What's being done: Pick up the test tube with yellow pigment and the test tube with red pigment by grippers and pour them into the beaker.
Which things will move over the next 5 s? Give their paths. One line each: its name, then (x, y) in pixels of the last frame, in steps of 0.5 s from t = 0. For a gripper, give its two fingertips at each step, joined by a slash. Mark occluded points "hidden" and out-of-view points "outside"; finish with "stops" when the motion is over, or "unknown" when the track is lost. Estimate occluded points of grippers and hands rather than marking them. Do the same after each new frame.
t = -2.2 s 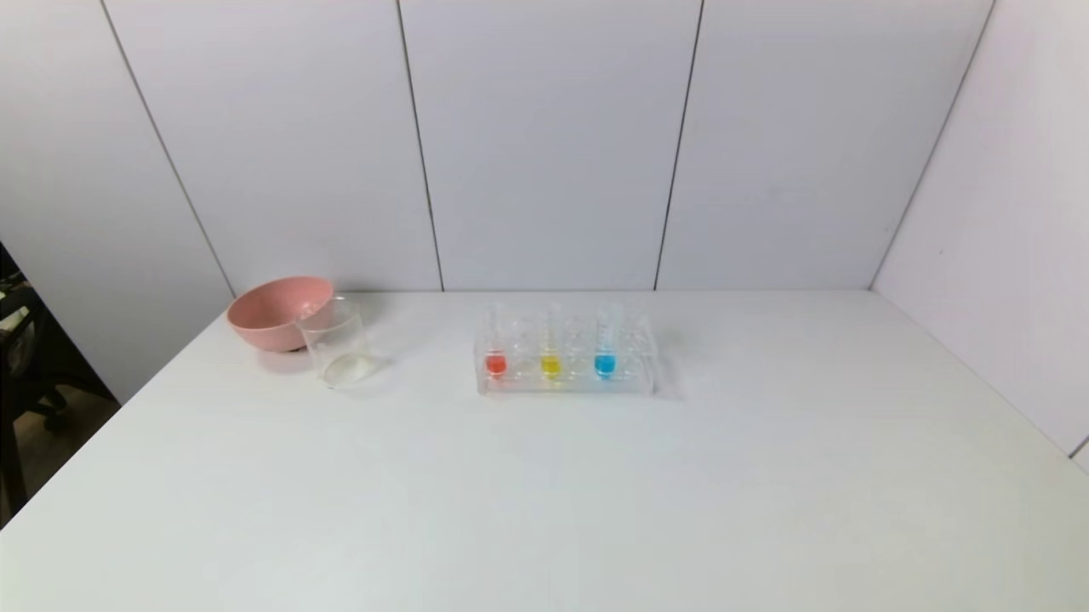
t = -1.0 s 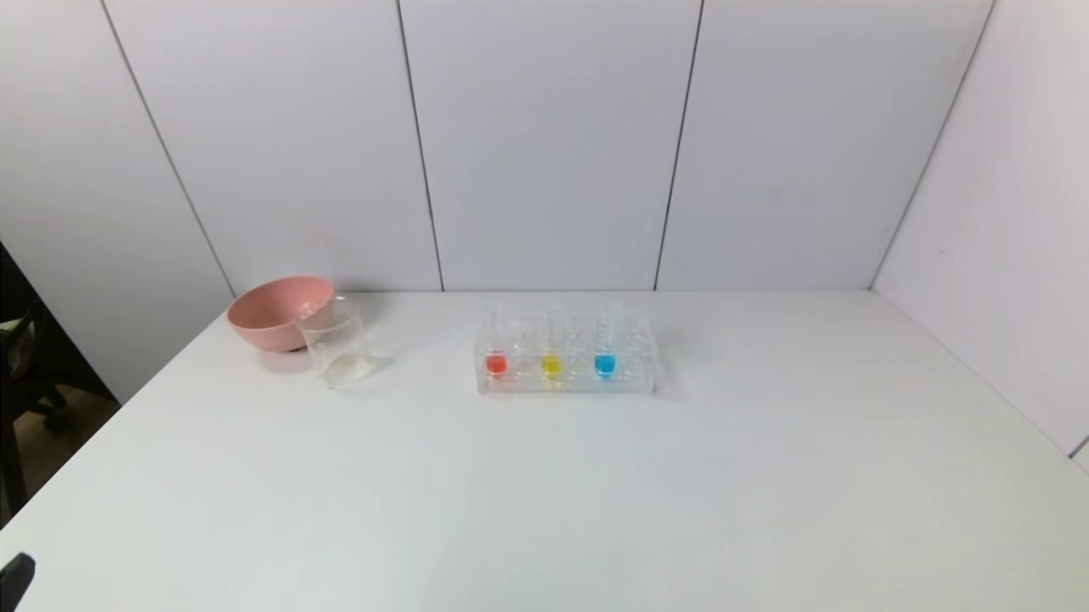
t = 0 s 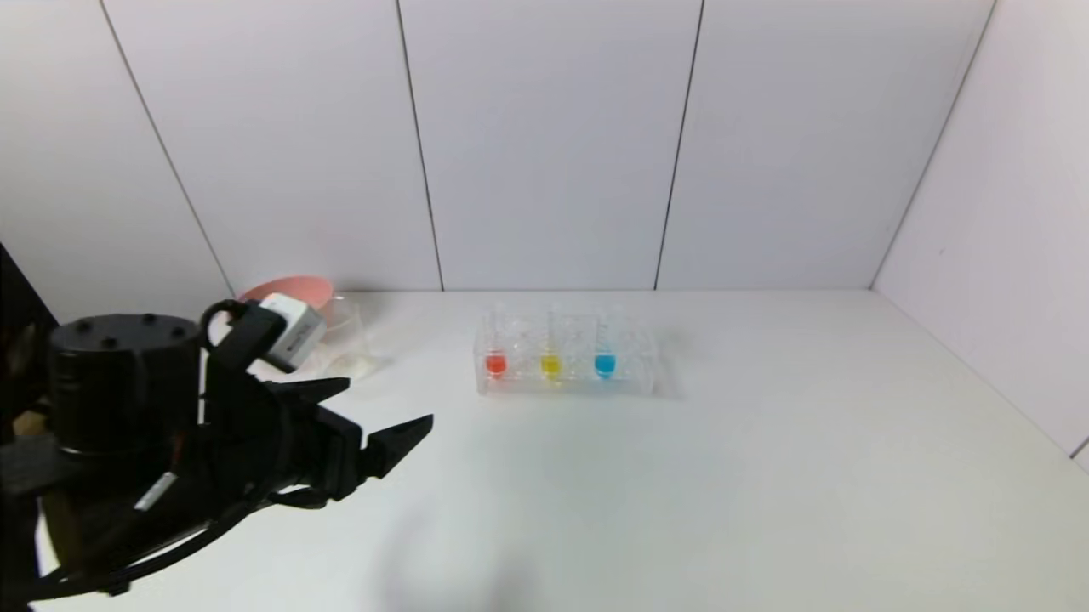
robot's left gripper: (336, 388)/(412, 421) (428, 334)/(508, 344) (448, 338)/(527, 342) (454, 324)/(529, 327) (462, 321)/(534, 323) (457, 323)/(528, 325) (464, 327)/(521, 329) (485, 329)/(502, 329) (486, 323)/(502, 324) (486, 270)/(504, 271) (484, 256)/(502, 257)

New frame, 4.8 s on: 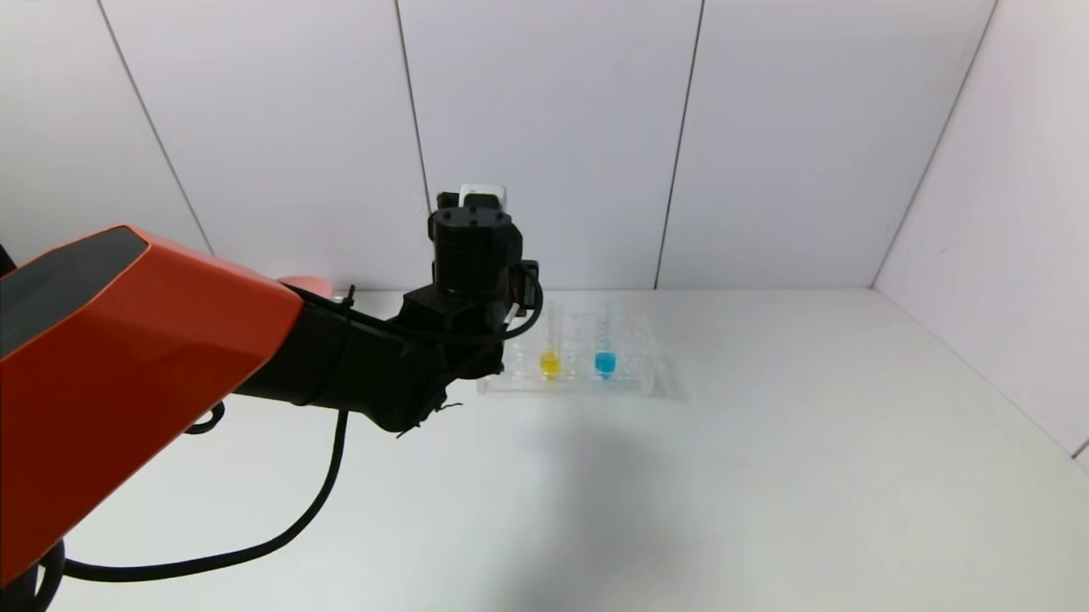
test tube with red pigment: hidden (432, 282) (301, 282) (202, 280) (200, 280) (229, 265) (258, 249) (274, 256) (259, 269) (252, 284) (253, 293)
robot's left gripper: (485, 256)/(503, 257) (447, 262)/(465, 264) (298, 265)/(315, 265) (184, 269)/(200, 272) (197, 271)/(211, 278) (221, 238)/(234, 247) (252, 228)/(263, 239) (282, 241)/(290, 253) (270, 257)/(276, 271) (267, 274)/(271, 289) (256, 286)/(258, 302)

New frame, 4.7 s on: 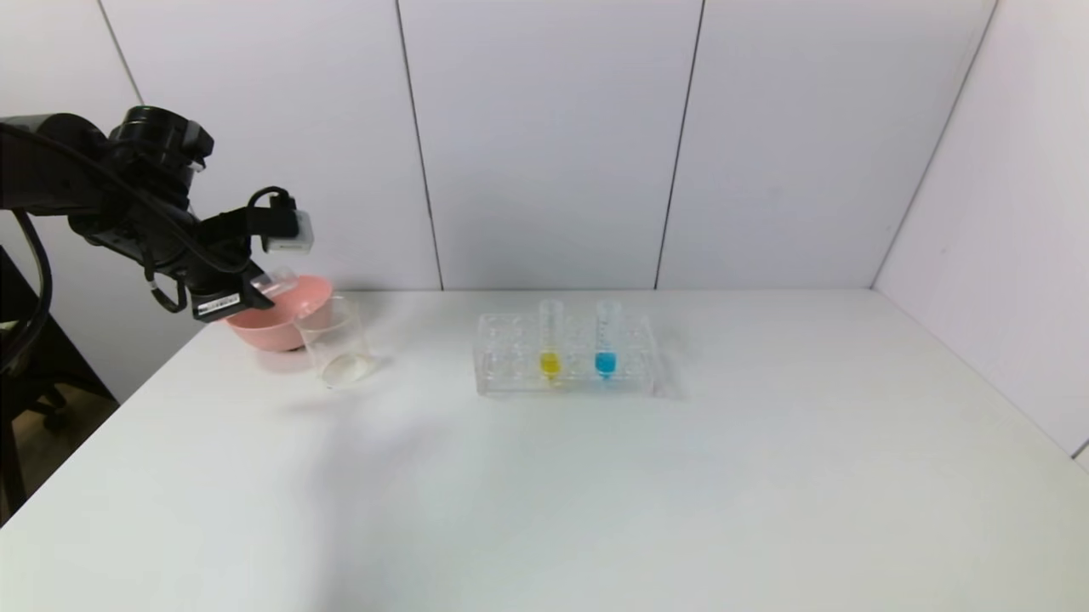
test tube with red pigment: (252, 291) (253, 295) (254, 298) (256, 299) (258, 294) (258, 283) (258, 276) (261, 268) (272, 245) (282, 223) (264, 200)
robot's left gripper: (260, 283)/(264, 299) (250, 288)/(252, 304) (253, 290)/(253, 307) (258, 297)/(258, 314) (260, 290)/(259, 307) (265, 277)/(264, 293) (263, 269)/(259, 286) (256, 268)/(252, 284) (270, 264)/(272, 281) (294, 240)/(306, 250) (268, 181)/(286, 183)

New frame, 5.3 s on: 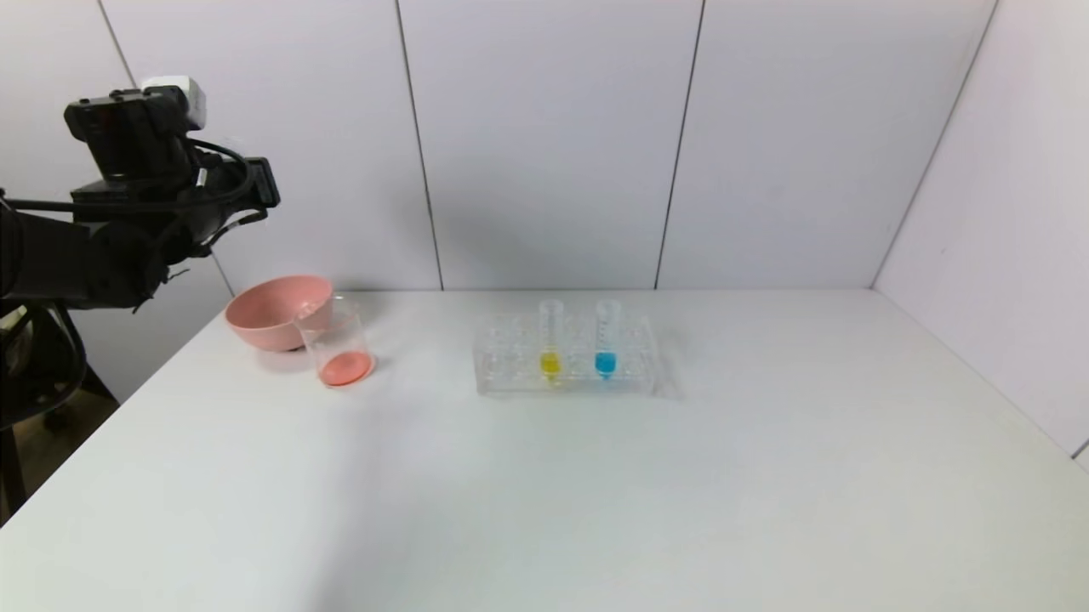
test tube with red pigment: (235, 184) (212, 212) (227, 248) (242, 275) (254, 280) (265, 288) (276, 305) (279, 309) hidden (279, 309) (279, 309)
robot's left gripper: (226, 167)/(246, 165) (199, 196)/(219, 192) (230, 229)/(247, 226) (249, 255)/(265, 253) (254, 255)/(269, 253) (259, 262)/(280, 259) (245, 260)/(306, 250) (261, 240)/(329, 233) (359, 291)/(422, 303) (470, 331)/(546, 355) (501, 338)/(581, 345)

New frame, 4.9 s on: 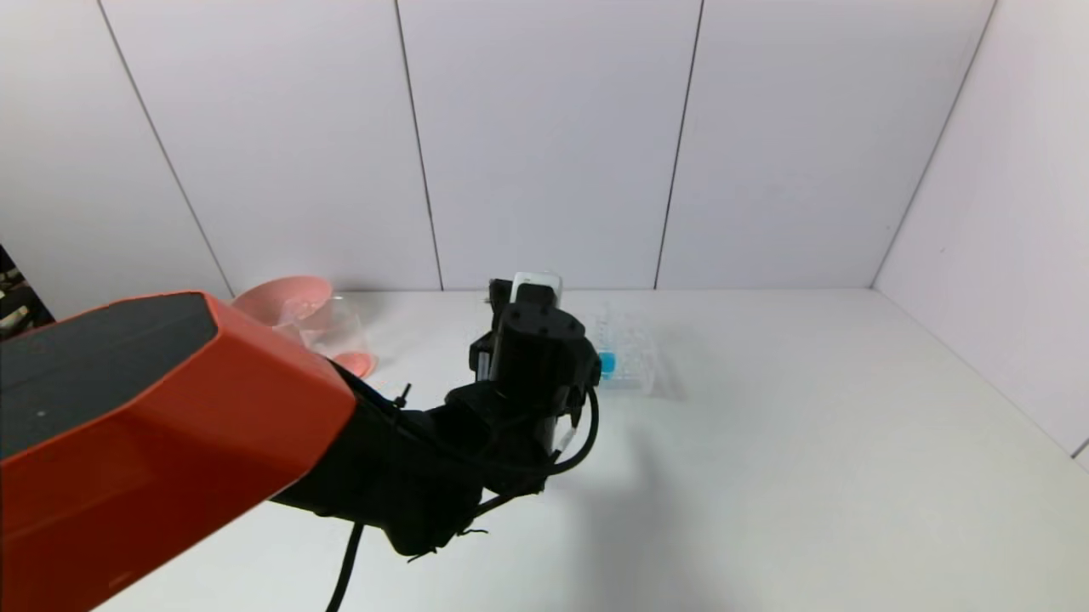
robot's left gripper: (500, 336)/(580, 344) (513, 339)/(589, 342) (508, 323)/(579, 324) (511, 317)/(581, 316) (516, 317)/(578, 317) (540, 316)/(557, 316) (543, 293)/(560, 293) (544, 247)/(562, 247) (517, 265)/(535, 268) (317, 255)/(332, 258) (206, 267)/(217, 270)

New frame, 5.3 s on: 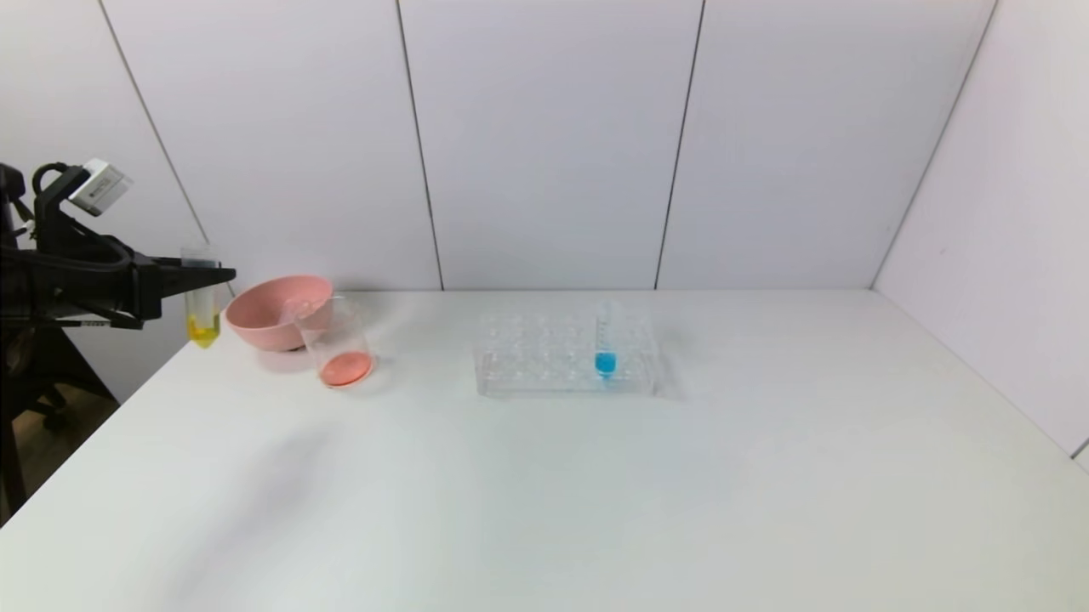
test tube with yellow pigment: (202, 296) (244, 312) (248, 315) (250, 317) (253, 315) (253, 312) (252, 308) (250, 304) (246, 300) (244, 295) (247, 291)
robot's left gripper: (213, 269)/(223, 274) (264, 289)/(271, 295) (270, 314)/(275, 324) (275, 305)/(280, 317) (284, 299)/(288, 313) (280, 301)/(283, 315) (274, 298)/(276, 313) (269, 295)/(270, 311) (272, 294)/(273, 309) (268, 287)/(269, 303) (267, 285)/(267, 302)

